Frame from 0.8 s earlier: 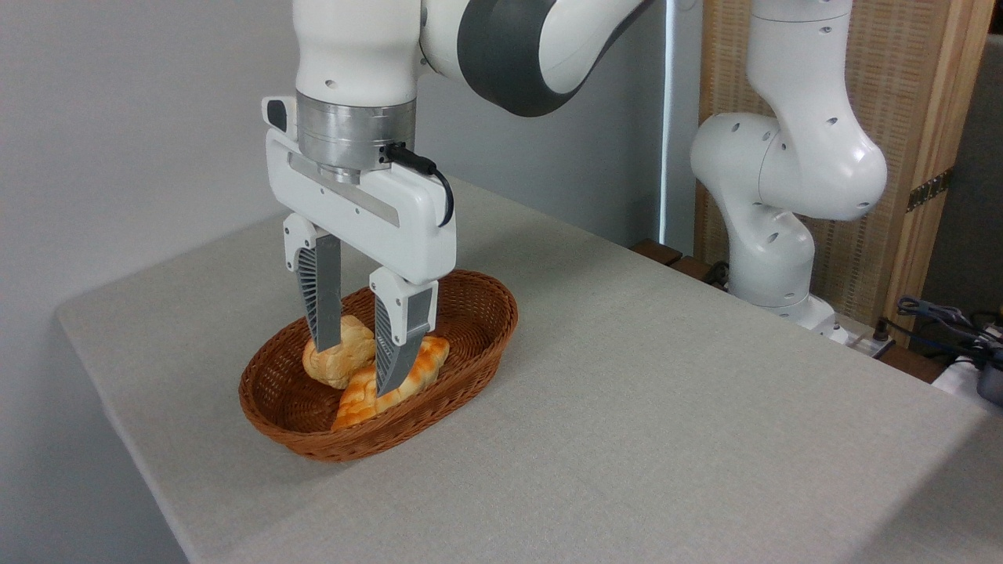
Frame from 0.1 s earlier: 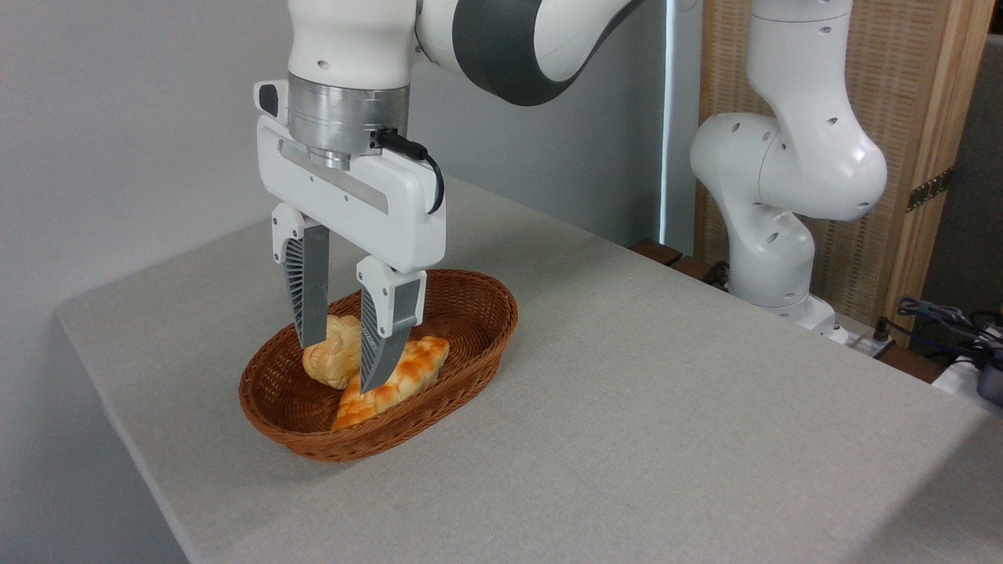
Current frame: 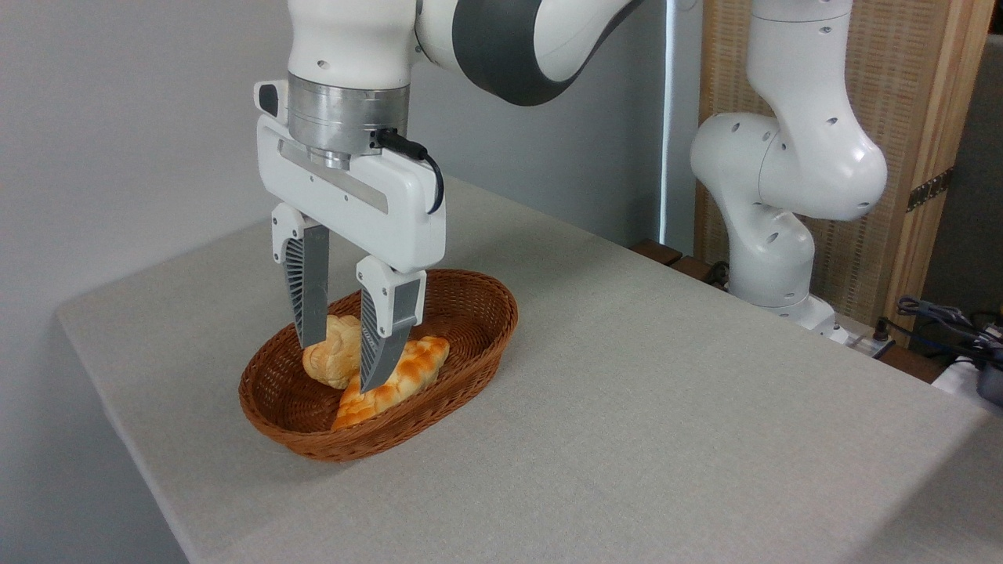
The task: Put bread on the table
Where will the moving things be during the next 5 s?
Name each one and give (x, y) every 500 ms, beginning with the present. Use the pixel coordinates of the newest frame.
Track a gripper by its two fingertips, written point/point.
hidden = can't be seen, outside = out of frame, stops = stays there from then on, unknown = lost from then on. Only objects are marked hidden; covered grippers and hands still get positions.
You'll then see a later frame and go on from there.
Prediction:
round pale bread roll: (339, 351) (339, 351) (339, 351) (339, 351) (339, 351) (338, 351) (337, 352) (335, 353) (333, 355) (345, 371) (409, 429)
robot gripper: (310, 346)/(367, 392) (310, 342)/(367, 385) (313, 321)/(356, 365) (316, 322)/(360, 364) (318, 322)/(364, 363) (320, 323)/(365, 362) (320, 327)/(357, 361) (320, 331)/(348, 360) (319, 334)/(342, 359) (331, 348)/(357, 374) (393, 402)/(421, 433)

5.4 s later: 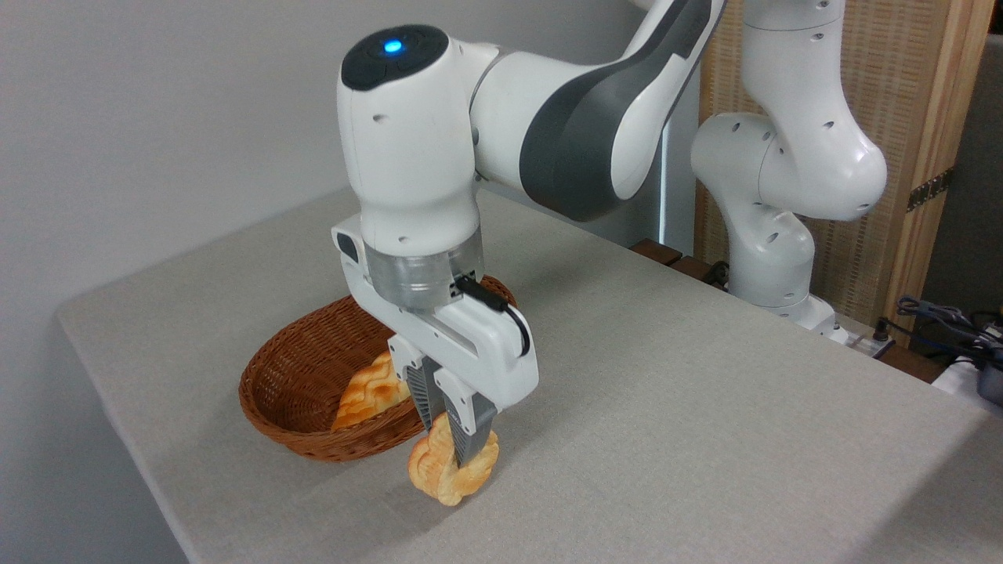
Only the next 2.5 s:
robot gripper: (434, 437)/(464, 467) (429, 438)/(480, 484) (415, 431)/(474, 480) (353, 373)/(404, 424) (316, 342)/(365, 384) (312, 341)/(363, 380)

